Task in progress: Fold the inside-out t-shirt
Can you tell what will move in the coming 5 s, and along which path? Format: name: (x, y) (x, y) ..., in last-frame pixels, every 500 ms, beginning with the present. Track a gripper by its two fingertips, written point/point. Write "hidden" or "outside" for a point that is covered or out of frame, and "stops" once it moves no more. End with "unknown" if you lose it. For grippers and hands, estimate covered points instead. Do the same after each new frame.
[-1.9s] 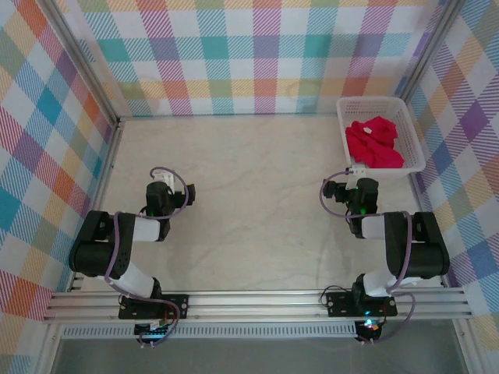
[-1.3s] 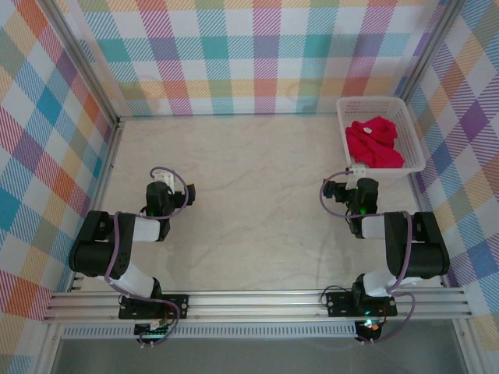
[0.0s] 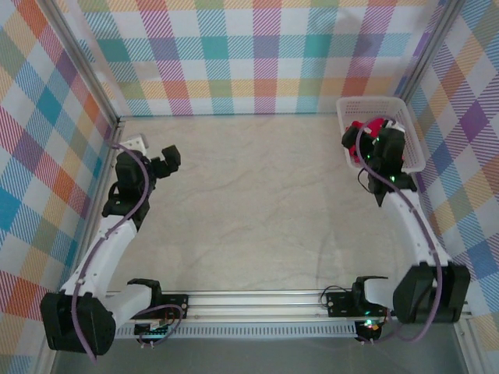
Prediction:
red t-shirt: (373, 143) (373, 143) (373, 143) (370, 143) (362, 132) (355, 122) (289, 136) (256, 177) (250, 185) (248, 183) (253, 184)
robot's left gripper: (144, 157)/(171, 149) (150, 181)/(174, 165) (168, 182)/(188, 164) (167, 188)/(185, 170) (173, 189)/(191, 171) (173, 185)/(190, 168) (170, 192)/(189, 176) (177, 196)/(195, 181) (216, 212)/(233, 201) (233, 200)/(247, 193) (222, 176)/(225, 175)
robot's right gripper: (354, 132)/(378, 146) (373, 131)/(382, 151) (373, 136)/(373, 136) (360, 145)/(360, 146) (360, 135)/(361, 135) (352, 102)/(352, 103) (272, 104)/(273, 104) (246, 152)/(264, 158) (294, 199)/(309, 208) (293, 203)/(306, 212) (299, 194)/(300, 194)

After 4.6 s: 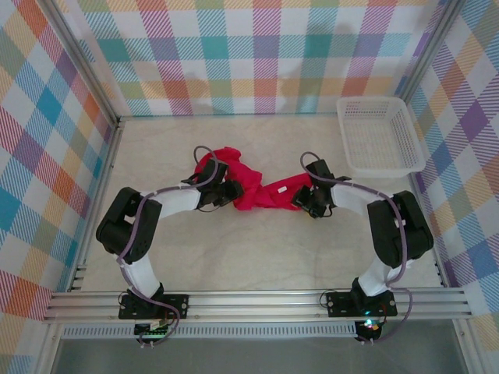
red t-shirt: (248, 183) (254, 185) (259, 186) (263, 187) (264, 187) (261, 175) (191, 180) (222, 193) (231, 199) (232, 200) (235, 199)
robot's left gripper: (234, 196)/(241, 192) (215, 168)/(218, 167) (210, 176)/(227, 172) (250, 200)/(265, 199) (251, 191)/(252, 191) (194, 131)/(195, 131) (113, 99)/(114, 99) (167, 86)/(170, 85) (164, 154)/(191, 146) (177, 218)/(200, 205) (196, 156)/(216, 147)
robot's right gripper: (294, 204)/(304, 210) (303, 189)/(303, 190) (309, 184)/(310, 184) (316, 201)/(316, 201) (312, 200)/(313, 200) (310, 166)/(311, 166) (325, 142)/(325, 142) (321, 144)/(321, 144) (303, 159)/(314, 165) (276, 172)/(284, 176) (280, 212)/(288, 215)

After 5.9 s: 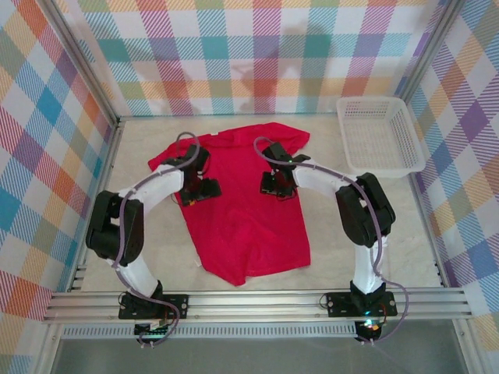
red t-shirt: (240, 195) (242, 179) (242, 175) (242, 175) (243, 175) (243, 173) (242, 168) (240, 162) (239, 157) (242, 166) (242, 166)
robot's left gripper: (194, 201)/(214, 195) (200, 178)/(219, 173) (216, 183)/(237, 183) (247, 234)/(264, 237) (261, 239)/(263, 239) (264, 228)/(264, 229) (261, 185)/(261, 185) (258, 161)/(258, 161) (260, 143)/(261, 143) (223, 166)/(228, 164) (221, 201)/(235, 196)
robot's right gripper: (266, 190)/(273, 192) (275, 172)/(281, 174) (297, 189)/(306, 192) (307, 215)/(315, 219) (308, 216)/(315, 219) (308, 220)/(313, 223) (284, 239)/(285, 239) (237, 173)/(250, 181) (226, 166)/(232, 170) (244, 168)/(244, 169) (248, 176)/(248, 176)

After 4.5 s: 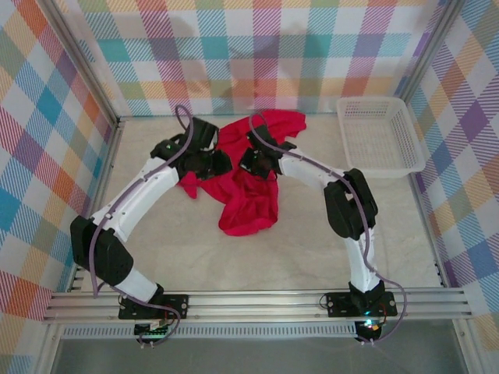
red t-shirt: (242, 166) (242, 166) (241, 168) (252, 177) (258, 175) (253, 172) (246, 184) (240, 189) (239, 189) (245, 179) (253, 177)
robot's left gripper: (222, 169)/(229, 167) (222, 201)/(236, 196) (235, 187)/(236, 187) (210, 158)/(211, 157) (204, 177)/(204, 176) (176, 148)/(177, 147) (190, 208)/(194, 204) (225, 186)/(239, 186) (233, 193)/(248, 196) (241, 150)/(241, 150) (204, 140)/(205, 140)
robot's right gripper: (244, 168)/(245, 168) (248, 176)/(248, 176) (250, 179)/(250, 180) (266, 168)/(266, 168) (284, 138)/(284, 139) (275, 94)/(275, 95) (295, 198)/(295, 198) (296, 196)/(296, 197) (296, 196)/(297, 197) (301, 194)/(301, 194) (330, 195)/(330, 195)

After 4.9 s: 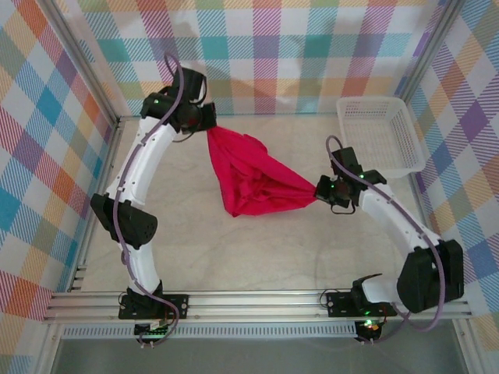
red t-shirt: (253, 176) (254, 181) (254, 181) (250, 179) (287, 192) (312, 204) (308, 209) (308, 209) (298, 197) (286, 196) (277, 196)
robot's left gripper: (207, 121)/(207, 121) (212, 139)/(212, 139) (214, 142)/(214, 142) (208, 141)/(209, 141) (169, 158)/(170, 158) (203, 174)/(204, 173) (268, 183)/(274, 182) (286, 195)/(287, 195) (248, 171)/(248, 171) (217, 161)/(219, 160) (268, 188)/(276, 187)
robot's right gripper: (322, 195)/(322, 195) (321, 181)/(328, 184) (273, 192)/(281, 194) (262, 187)/(263, 187) (303, 148)/(304, 148) (295, 189)/(295, 189) (305, 199)/(315, 203) (302, 200)/(312, 206) (291, 178)/(291, 179) (290, 187)/(291, 187) (298, 220)/(308, 225)

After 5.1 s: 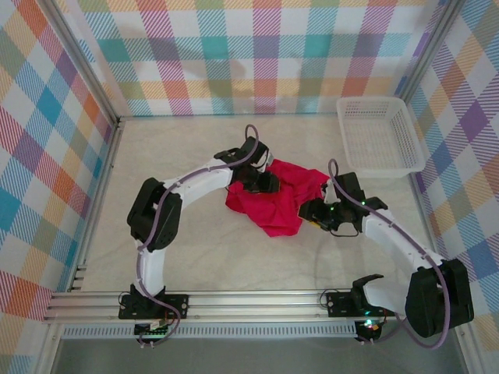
red t-shirt: (277, 196) (274, 196) (271, 186) (271, 194) (272, 201) stops
robot's left gripper: (267, 190)/(276, 190) (267, 191)/(267, 191) (255, 158)/(255, 158) (218, 147)/(218, 147) (231, 186)/(232, 186) (255, 206)/(262, 205) (258, 202)/(266, 205) (268, 197)/(280, 204) (263, 199)/(280, 209) (269, 201)/(269, 201) (264, 186)/(265, 186)
robot's right gripper: (299, 215)/(308, 220) (291, 199)/(301, 205) (275, 170)/(275, 171) (289, 179)/(289, 179) (302, 214)/(313, 219) (293, 211)/(305, 215) (294, 190)/(295, 191) (292, 191)/(293, 191) (291, 189)/(291, 189) (293, 189)/(293, 189) (284, 167)/(293, 170)

